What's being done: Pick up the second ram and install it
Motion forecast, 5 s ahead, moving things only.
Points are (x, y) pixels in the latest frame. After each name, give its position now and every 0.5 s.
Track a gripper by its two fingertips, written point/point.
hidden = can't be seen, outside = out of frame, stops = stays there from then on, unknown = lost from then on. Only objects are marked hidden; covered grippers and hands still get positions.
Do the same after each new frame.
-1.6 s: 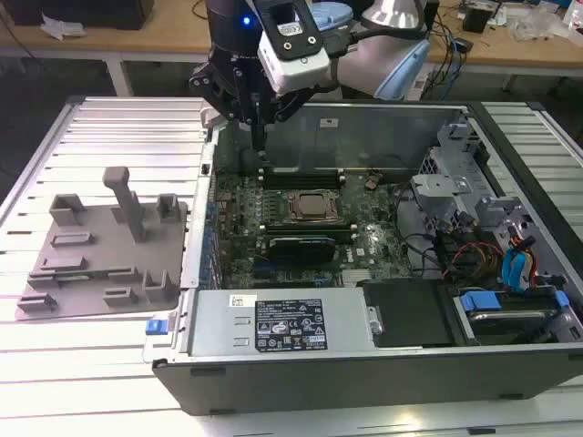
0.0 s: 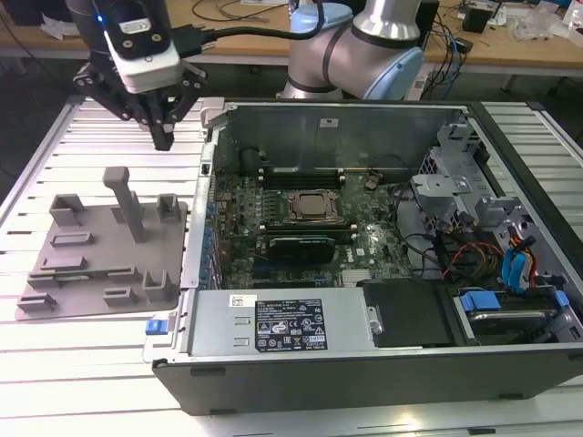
gripper: (173, 145)/(173, 145) (149, 145)/(149, 145) (133, 145)/(133, 145) (116, 145)/(116, 145) (107, 146)/(107, 146) (84, 152)/(84, 152) (58, 158)/(58, 158) (53, 160)/(53, 160) stops

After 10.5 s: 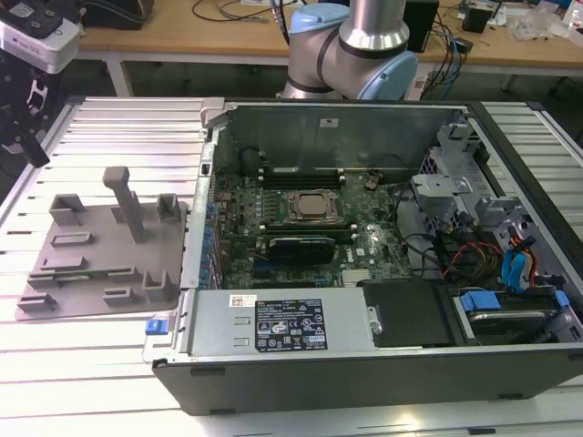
gripper: (46, 160)/(46, 160) (45, 160)/(45, 160) (45, 160)/(45, 160) (44, 160)/(44, 160) (44, 160)/(44, 160) (43, 160)/(43, 160) (43, 160)/(43, 160) (42, 160)/(42, 160) (42, 160)/(42, 160) (46, 155)/(38, 166) (47, 154)/(37, 169)

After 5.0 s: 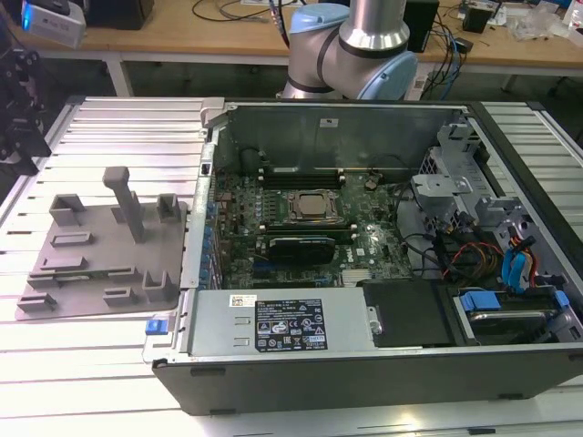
gripper: (47, 154)/(37, 169) (49, 159)/(40, 174) (52, 164)/(42, 179) (53, 167)/(43, 182) (55, 171)/(45, 185) (56, 173)/(47, 188) (57, 176)/(48, 191) (58, 178)/(49, 193) (60, 182)/(51, 197) (61, 185)/(53, 199) (62, 187)/(54, 202)

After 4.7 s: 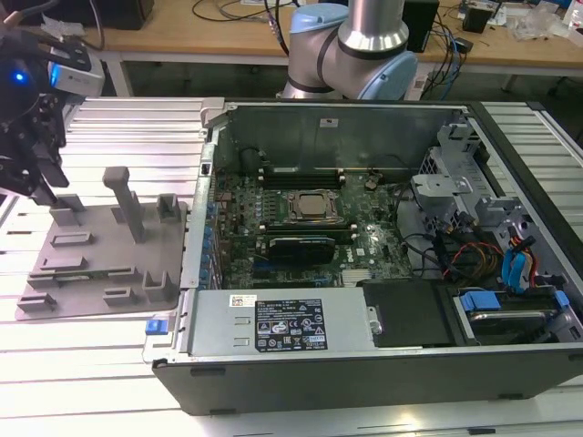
gripper: (62, 185)/(53, 200) (63, 188)/(54, 203) (64, 190)/(55, 205) (65, 192)/(56, 207) (65, 193)/(57, 208) (66, 195)/(58, 209) (67, 197)/(59, 211) (68, 199)/(60, 213) (69, 201)/(61, 215) stops

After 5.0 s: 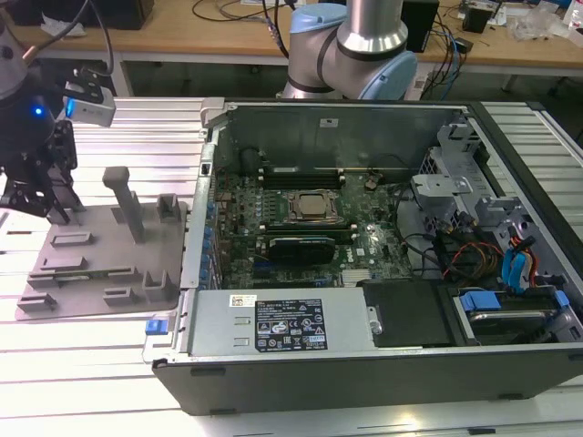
gripper: (71, 205)/(63, 219) (72, 207)/(64, 221) (73, 209)/(65, 224) (74, 212)/(66, 227) (71, 220)/(63, 235) (72, 227)/(66, 242) (75, 234)/(70, 249) (78, 240)/(73, 255) (81, 247)/(77, 262) (82, 261)/(78, 276) (84, 268)/(80, 283)

